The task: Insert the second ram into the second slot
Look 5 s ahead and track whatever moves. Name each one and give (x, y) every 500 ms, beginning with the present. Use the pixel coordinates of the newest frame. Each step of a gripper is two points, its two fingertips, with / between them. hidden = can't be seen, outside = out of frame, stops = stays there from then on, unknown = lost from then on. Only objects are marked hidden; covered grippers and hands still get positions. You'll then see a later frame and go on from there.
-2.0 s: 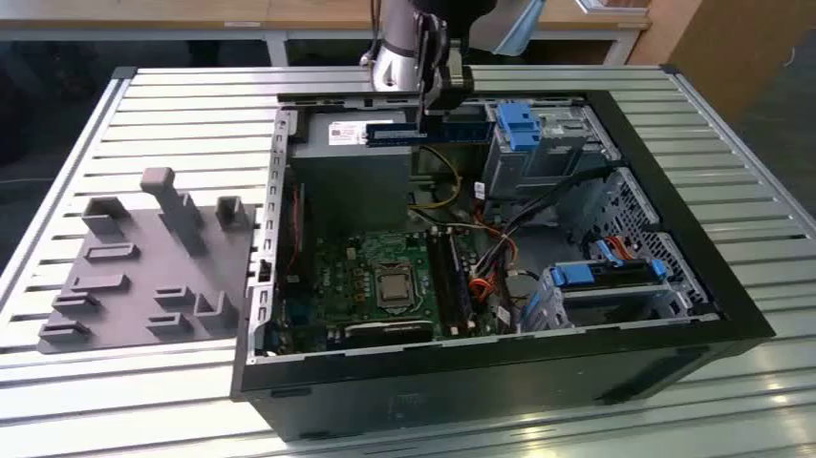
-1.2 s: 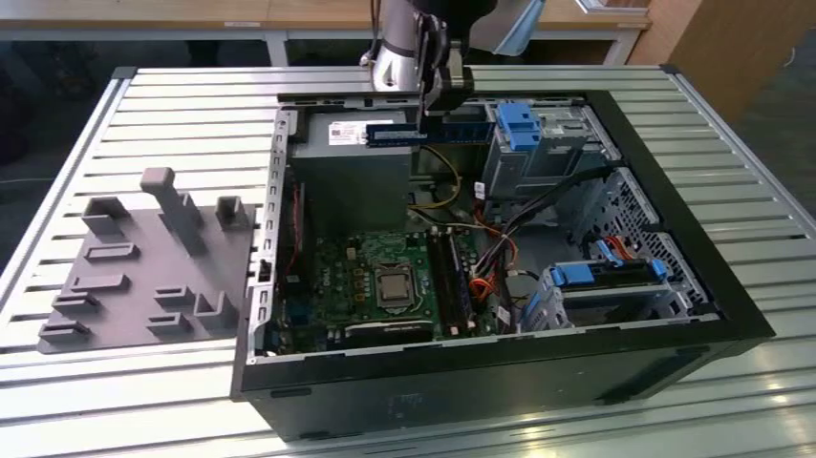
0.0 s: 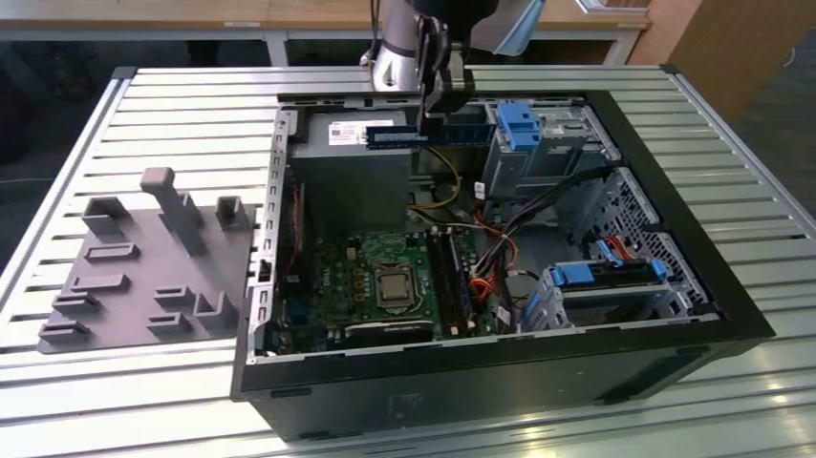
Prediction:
blue RAM stick: (430, 136) (431, 137) (432, 141) (432, 146) (433, 148) (433, 151) (433, 153) (434, 156) (435, 159) (436, 164) (437, 167)
gripper: (430, 130)/(430, 131) (430, 131)/(430, 132) (432, 139)/(432, 140) (432, 140)/(432, 141) (433, 141)/(433, 142) (433, 144)/(434, 145) (434, 147)/(434, 148) (435, 150)/(435, 151) (435, 153)/(436, 154) (437, 158)/(437, 159) (438, 163)/(438, 164)

